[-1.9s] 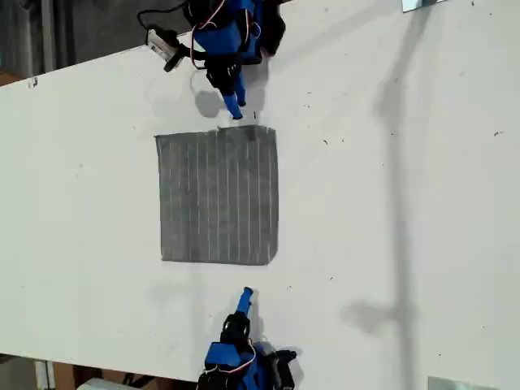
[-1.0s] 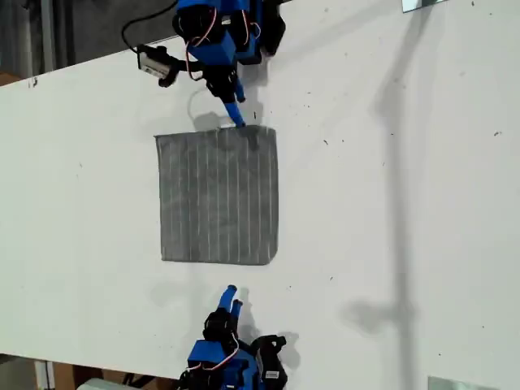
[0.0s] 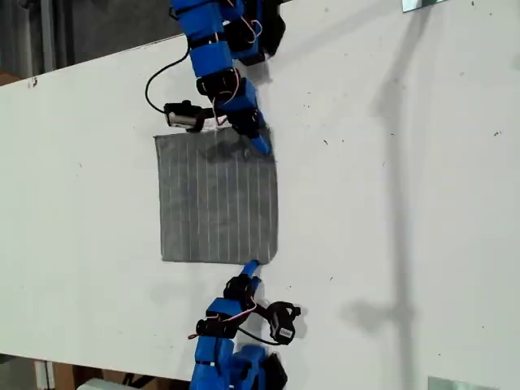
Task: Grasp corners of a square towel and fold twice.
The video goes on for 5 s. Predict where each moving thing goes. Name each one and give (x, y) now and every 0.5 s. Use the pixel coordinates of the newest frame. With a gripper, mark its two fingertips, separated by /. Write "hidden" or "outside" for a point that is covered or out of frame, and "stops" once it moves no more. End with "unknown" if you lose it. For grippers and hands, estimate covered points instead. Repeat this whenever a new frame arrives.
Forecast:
gray striped towel: (219, 196) (219, 196) (218, 195) (218, 195) (223, 194) (229, 194) (240, 193) (267, 192) (266, 192) (240, 193) (227, 188)
robot's left gripper: (256, 270)/(255, 259) (255, 269)/(255, 258) (255, 267)/(255, 257) (254, 267)/(254, 257) (259, 255)/(259, 242) (267, 248)/(267, 247) (289, 253)/(289, 253) (319, 259)/(319, 259) (307, 249)/(307, 249) (237, 251)/(237, 251) (198, 262)/(198, 262)
robot's right gripper: (259, 129)/(258, 108) (259, 111)/(258, 89) (259, 119)/(258, 98) (258, 132)/(258, 131) (261, 132)/(261, 132) (266, 132)/(266, 132) (282, 131)/(281, 131) (312, 127)/(312, 126) (295, 126)/(295, 126) (227, 136)/(227, 136) (195, 134)/(195, 134)

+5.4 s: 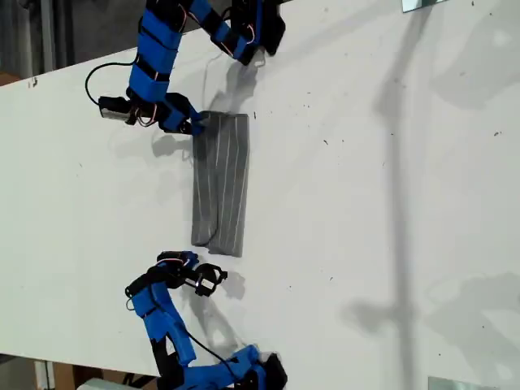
robot's left gripper: (194, 256)/(194, 256) (196, 245)/(196, 234) (208, 243)/(209, 231) (204, 239)/(204, 239) (201, 243)/(201, 243) (203, 243)/(203, 243) (205, 244)/(207, 233) (204, 244)/(204, 244) (217, 241)/(217, 241) (222, 240)/(222, 240) (221, 244)/(221, 244)
robot's right gripper: (198, 128)/(198, 127) (201, 129)/(201, 128) (204, 132)/(204, 132) (206, 134)/(206, 134) (207, 134)/(207, 134) (207, 133)/(207, 133) (208, 133)/(208, 133) (210, 135)/(210, 134) (215, 126)/(215, 126) (232, 118)/(232, 118) (240, 118)/(240, 118)

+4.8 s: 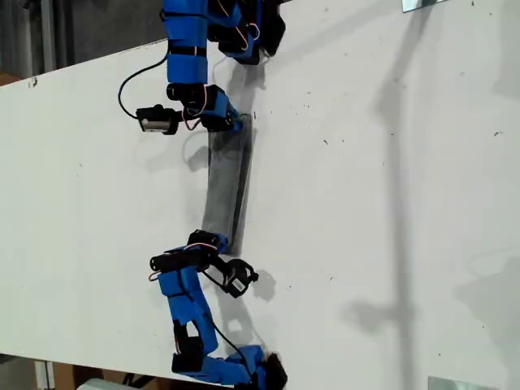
robot's left gripper: (221, 244)/(221, 244) (217, 246)/(218, 240) (211, 251)/(213, 241) (208, 263)/(210, 252) (218, 283)/(219, 273) (239, 284)/(239, 277) (237, 285)/(237, 277) (234, 287)/(233, 280) stops
robot's right gripper: (237, 118)/(237, 117) (240, 117)/(236, 99) (221, 107)/(218, 83) (234, 110)/(233, 100) (221, 96)/(221, 95) (196, 114)/(196, 113) (206, 176)/(206, 176) (210, 192)/(209, 184) (201, 175)/(200, 150) (235, 165)/(232, 151) (256, 198)/(252, 184)

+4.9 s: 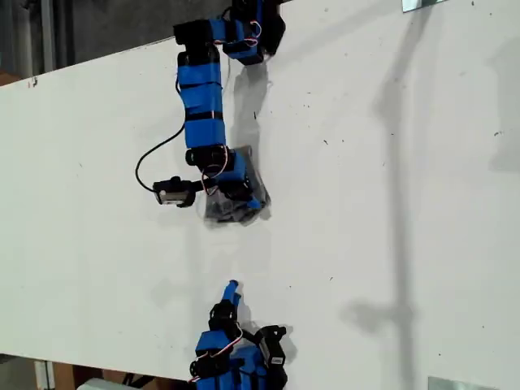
robot's left gripper: (233, 288)/(232, 282) (233, 288)/(232, 282) (233, 288)/(232, 282) (233, 288)/(233, 282) (233, 289)/(232, 282) (233, 289)/(232, 282) (233, 289)/(232, 282) (233, 289)/(232, 282) (233, 289)/(232, 282) (233, 289)/(232, 282) (230, 298)/(228, 292)
robot's right gripper: (252, 195)/(248, 181) (259, 203)/(256, 192) (253, 201)/(253, 201) (237, 208)/(237, 207) (193, 208)/(193, 207) (227, 212)/(227, 212) (227, 211)/(223, 196) (199, 193)/(197, 171) (234, 199)/(230, 177) (231, 183)/(227, 156) (232, 112)/(235, 103)

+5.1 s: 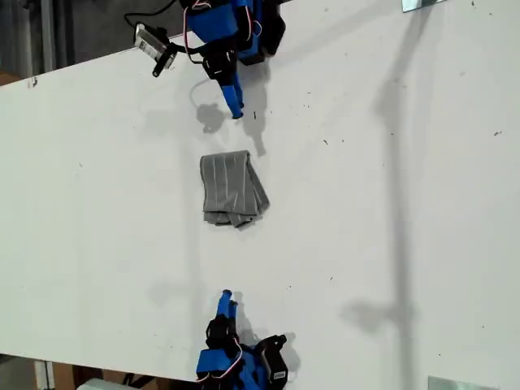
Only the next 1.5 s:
robot's left gripper: (232, 299)/(229, 293) (238, 299)/(236, 293) (248, 298)/(249, 292) (249, 297)/(251, 293)
robot's right gripper: (238, 111)/(242, 103) (252, 101)/(255, 90) stops

